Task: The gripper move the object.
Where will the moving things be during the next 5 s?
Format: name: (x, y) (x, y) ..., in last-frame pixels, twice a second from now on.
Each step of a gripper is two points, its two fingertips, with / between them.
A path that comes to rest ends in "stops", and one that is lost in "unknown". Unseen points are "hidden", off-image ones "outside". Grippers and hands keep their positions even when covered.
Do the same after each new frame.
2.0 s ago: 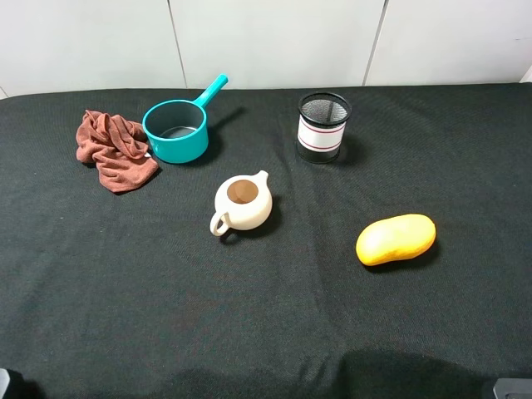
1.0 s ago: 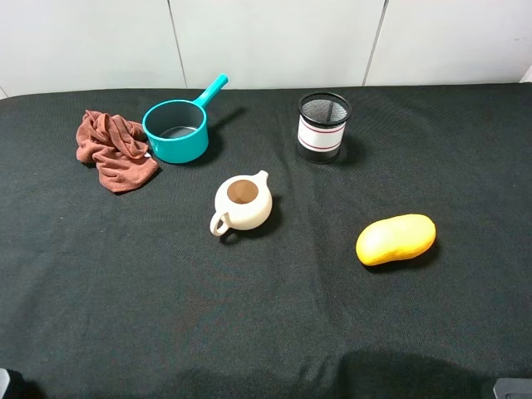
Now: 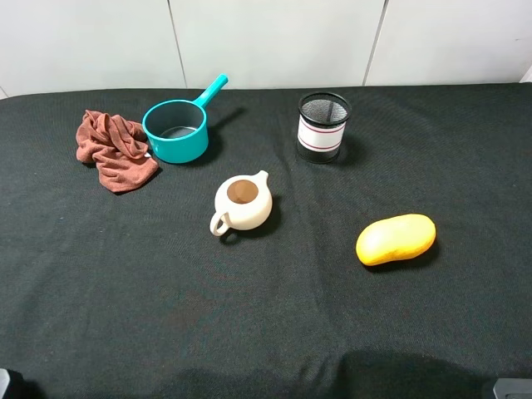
black robot gripper: outside outside (491, 101)/(520, 50) (460, 132)/(484, 80) (430, 166)/(447, 96) (412, 199)/(418, 123) (405, 229)/(408, 155) (397, 251)/(399, 178) (390, 258)/(392, 188) (394, 256)/(393, 189) (392, 247)/(394, 184)

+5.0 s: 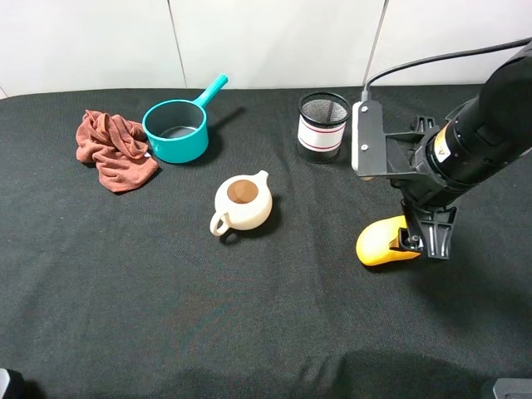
yellow mango: (396, 239) (396, 239) (396, 239) (396, 239) (396, 239) (396, 239) (395, 240) (395, 241) (395, 234) (395, 219) (394, 192)
black robot gripper: (391, 246)/(394, 183) (398, 253)/(391, 199) (403, 260)/(394, 206) (404, 263)/(395, 210) (403, 264)/(393, 212) (402, 266)/(391, 214) (399, 264)/(390, 217) (396, 260)/(388, 223) (392, 251)/(391, 215) (386, 235)/(396, 202) (373, 206)/(406, 180)

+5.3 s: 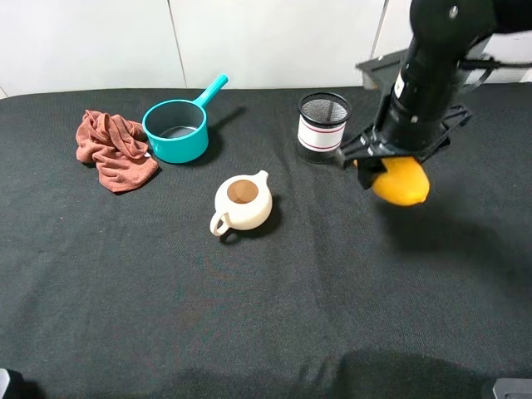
yellow mango: (393, 175) (415, 117) (425, 81) (410, 57) (397, 55) (393, 66) (390, 92) (384, 112) (380, 124) (379, 129) (379, 129)
black robot gripper: (366, 187)/(413, 166) (387, 131)/(436, 109) (397, 94)/(446, 75) (384, 71)/(432, 53) (372, 69)/(419, 52) (370, 79)/(415, 62) (369, 105)/(410, 90) (366, 124)/(404, 110) (362, 136)/(399, 122) (360, 139)/(398, 126) (360, 140)/(398, 126)

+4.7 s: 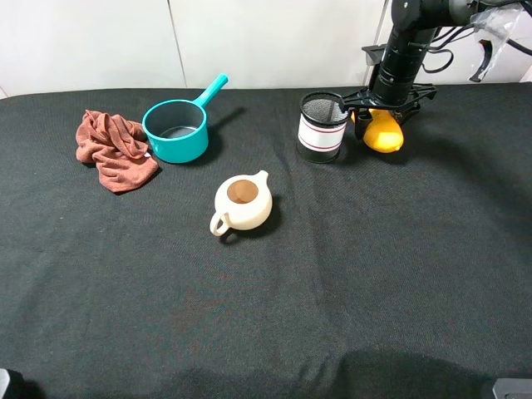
yellow mango: (378, 129) (380, 129) (382, 123) (384, 119) (383, 119) (383, 119) (382, 120) (382, 126) (381, 129) stops
black robot gripper: (359, 140)/(397, 126) (361, 139)/(399, 125) (363, 135)/(401, 121) (365, 131)/(403, 117) (365, 131)/(403, 117) (364, 131)/(403, 118) (363, 131)/(402, 118) (358, 131)/(402, 120) (354, 131)/(401, 120) (356, 121)/(406, 112) (367, 88)/(424, 81)

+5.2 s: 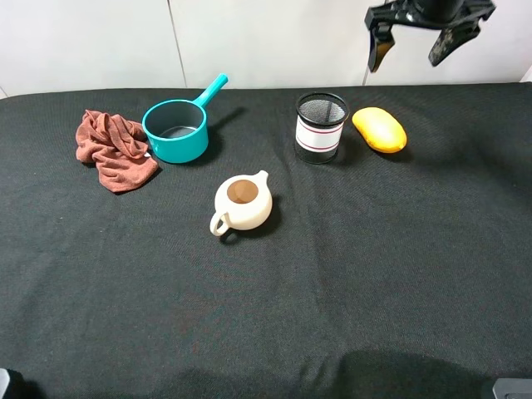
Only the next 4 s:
black robot gripper: (372, 72)/(433, 65) (412, 37)/(484, 33) outside outside outside outside outside outside outside

